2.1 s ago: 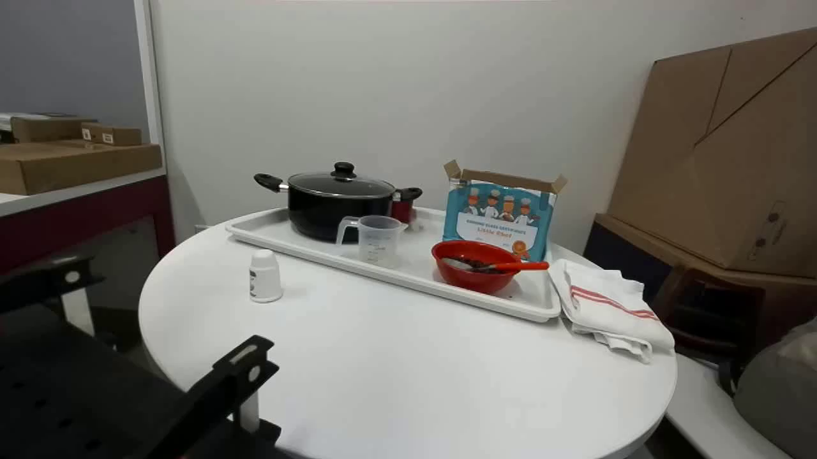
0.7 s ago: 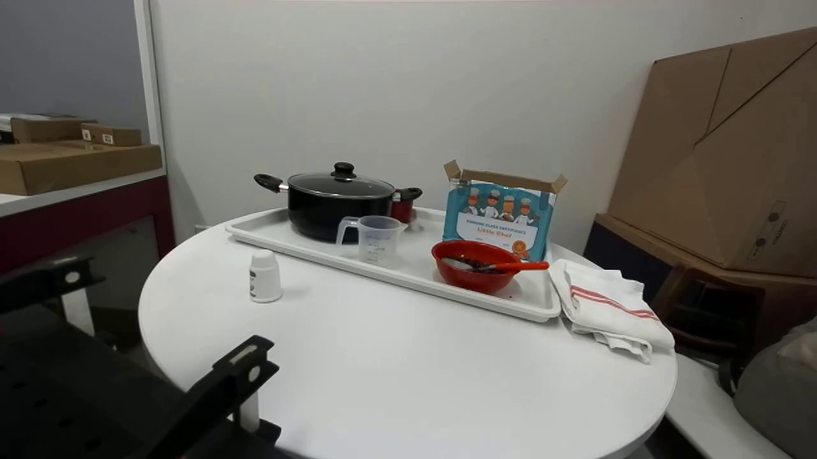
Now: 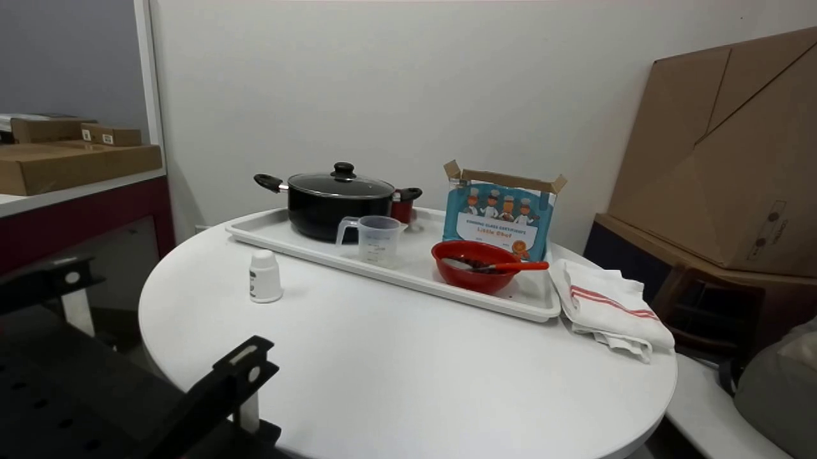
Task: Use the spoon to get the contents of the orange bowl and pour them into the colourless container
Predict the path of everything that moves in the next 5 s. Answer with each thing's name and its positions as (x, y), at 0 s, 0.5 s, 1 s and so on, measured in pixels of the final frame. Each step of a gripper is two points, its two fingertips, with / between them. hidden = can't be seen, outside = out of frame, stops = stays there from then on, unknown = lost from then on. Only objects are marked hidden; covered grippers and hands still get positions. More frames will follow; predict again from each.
gripper: outside (645, 15)/(596, 23) (629, 93)/(584, 96) (610, 157)/(568, 156) (564, 173)/(527, 174) (548, 179)/(514, 181) (573, 201)/(538, 205) (550, 211)/(520, 218) (552, 232)/(523, 242) (551, 244)/(522, 254) (550, 262)/(533, 269)

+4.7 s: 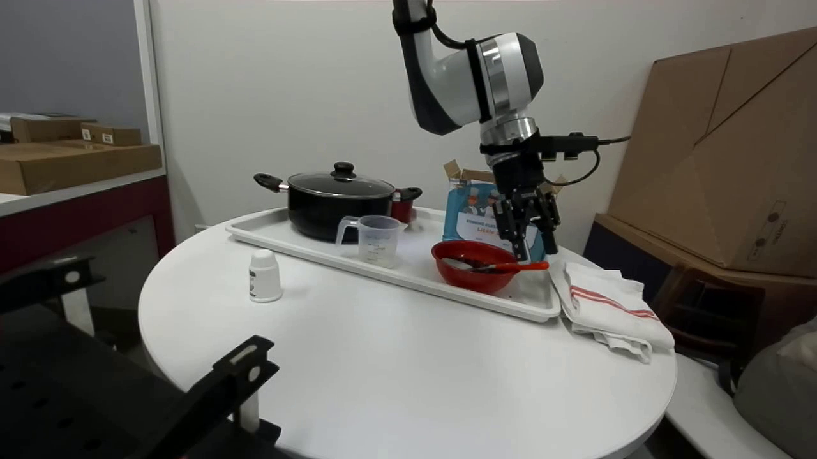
metal spoon with red handle: (497, 265) (497, 265) (499, 259) (511, 245) (530, 235) (544, 228) (539, 230) (530, 234) (517, 243) (509, 251) (511, 253)
gripper: (550, 253)/(525, 263) (548, 264)/(539, 268) (550, 262)/(544, 265) (564, 248)/(558, 251) (583, 202)/(580, 205) (602, 199)/(602, 203) (593, 196)/(593, 201) (580, 193)/(582, 199) (565, 201)/(567, 207) (556, 217)/(557, 224) (560, 220)/(560, 227)

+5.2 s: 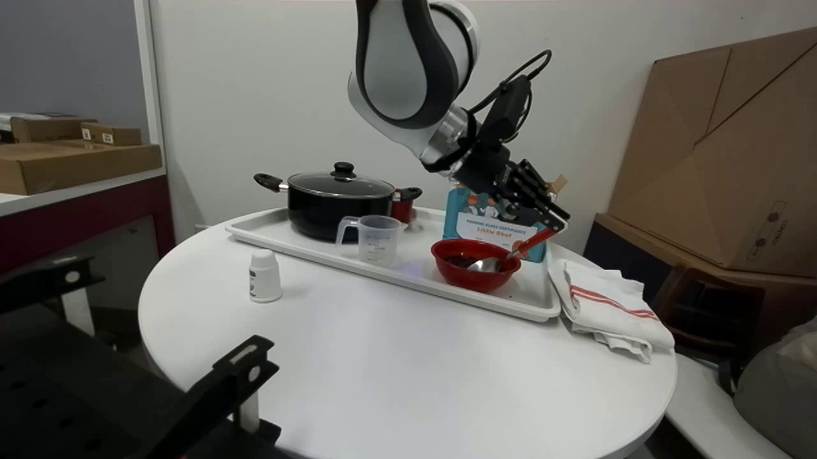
metal spoon with red handle: (512, 254) (517, 245) (521, 244) (519, 251) (508, 260) (494, 268) (489, 270) (488, 270) (487, 269) stops
gripper: (561, 220)/(560, 228) (565, 212)/(563, 220) (570, 210)/(568, 219) (565, 217)/(564, 226) (554, 230)/(552, 239) (538, 248)/(534, 256) (530, 255)/(523, 262) (526, 256)/(517, 262) (523, 256)/(512, 261) (526, 256)/(514, 260) (512, 257)/(500, 259)

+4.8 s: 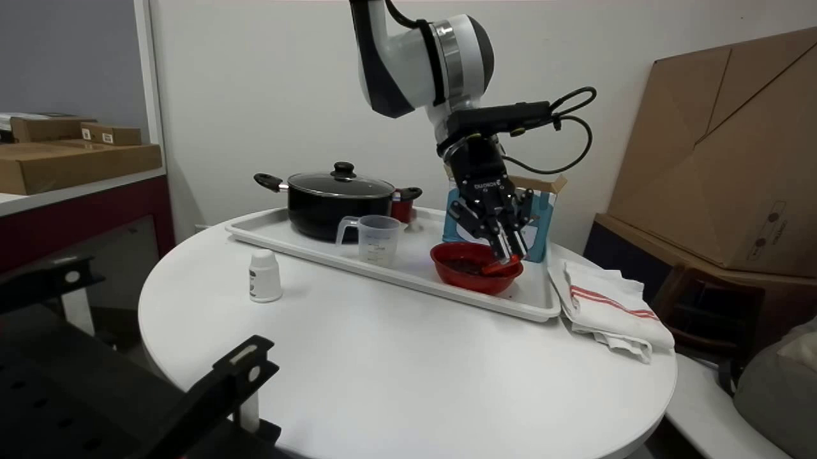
metal spoon with red handle: (485, 268) (476, 264) (480, 263) (487, 258) (480, 245) (467, 239) (456, 218) (445, 197) (434, 179) (427, 185) (420, 191)
small portion of dark beans: (465, 268) (458, 265) (460, 264) (468, 258) (461, 245) (450, 239) (439, 220) (428, 200) (418, 183) (410, 189) (402, 196)
gripper: (519, 258)/(507, 261) (505, 254)/(493, 256) (511, 253)/(498, 254) (521, 248)/(508, 248) (507, 239)/(494, 238) (492, 233)/(479, 231) (479, 202)/(466, 200) (476, 175)/(463, 173) (457, 170)/(445, 168) (448, 175)/(435, 173) (447, 181)/(434, 180)

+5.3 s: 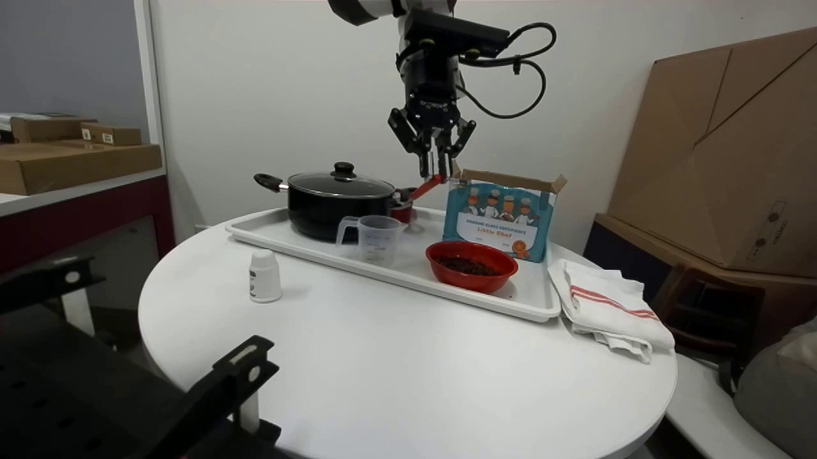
metal spoon with red handle: (416, 194) (411, 199) (410, 202) (410, 204) (408, 204) (409, 199) (417, 193) (421, 190) (423, 186) (426, 181) (431, 172)
small portion of dark beans: (398, 199) (394, 205) (392, 211) (391, 215) (389, 216) (385, 225) (377, 259) stops
gripper: (444, 181)/(432, 180) (439, 182)/(426, 182) (441, 182)/(428, 182) (443, 185)/(431, 186) (436, 183)/(424, 184) (438, 177)/(426, 179) (447, 169)/(436, 172) (452, 165)/(442, 168) (451, 160)/(441, 163) (455, 153)/(445, 156) (463, 139)/(454, 143)

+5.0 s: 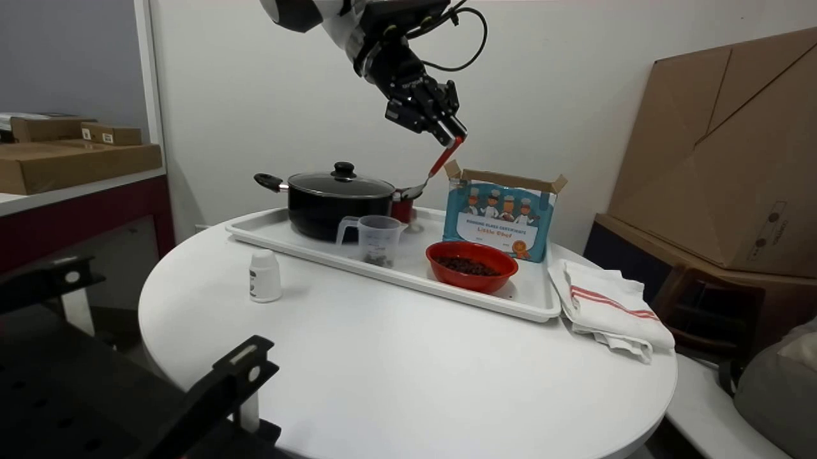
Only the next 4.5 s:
metal spoon with red handle: (431, 172) (430, 169) (444, 167) (469, 178) (474, 198) (478, 210) (481, 224) (488, 243) (483, 255) (483, 261)
gripper: (463, 139)/(454, 143) (458, 136)/(449, 140) (475, 135)/(465, 139) (507, 146)/(494, 149) (503, 170)/(489, 173) (502, 186)/(489, 188) (507, 201)/(494, 202) (514, 224)/(500, 224) (506, 243)/(492, 243) (509, 252)/(496, 252)

